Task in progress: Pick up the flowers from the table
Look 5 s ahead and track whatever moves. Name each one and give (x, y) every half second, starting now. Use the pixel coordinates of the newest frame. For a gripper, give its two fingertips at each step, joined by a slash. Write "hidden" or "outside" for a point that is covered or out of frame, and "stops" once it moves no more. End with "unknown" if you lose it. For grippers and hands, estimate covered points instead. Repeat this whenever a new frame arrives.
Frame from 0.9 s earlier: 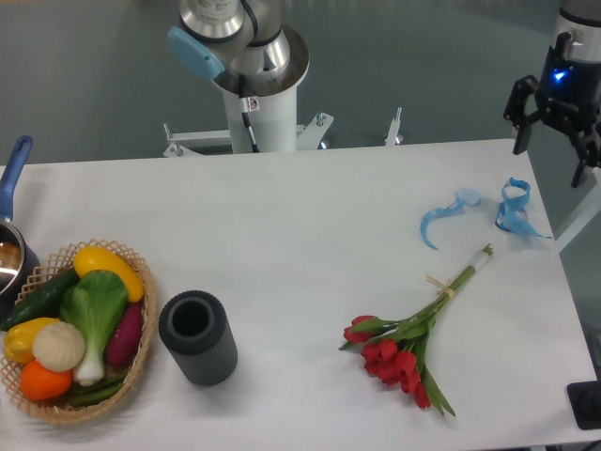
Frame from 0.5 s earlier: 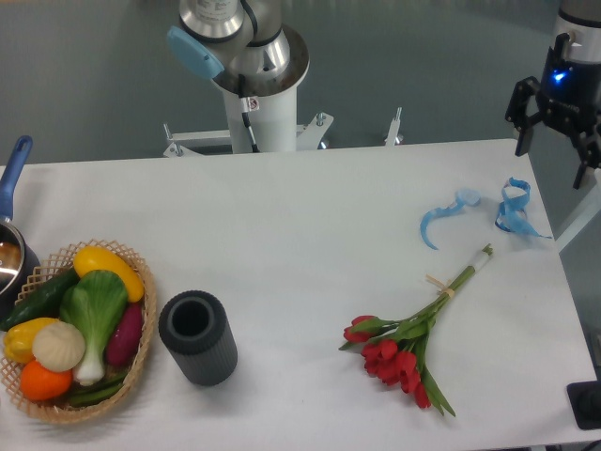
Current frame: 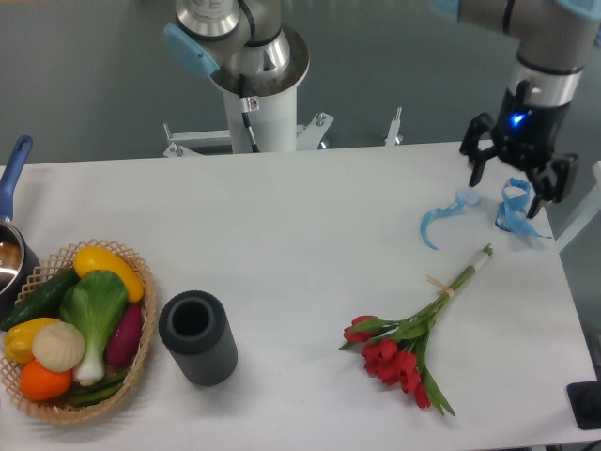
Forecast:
red tulip bouquet: (413, 336) (413, 336) (413, 336) (413, 336) (413, 336) (413, 336) (411, 335) (412, 331) (416, 326) (420, 320) (438, 290)
gripper: (536, 208)/(482, 179) (463, 276)/(417, 244) (448, 309)/(405, 277) (436, 331)/(397, 297) (434, 342)/(395, 309) (432, 347)/(392, 314) (427, 349)/(388, 317) (417, 343)/(402, 331) (430, 334)/(419, 327) (425, 335)/(409, 328) (436, 292)/(417, 285)

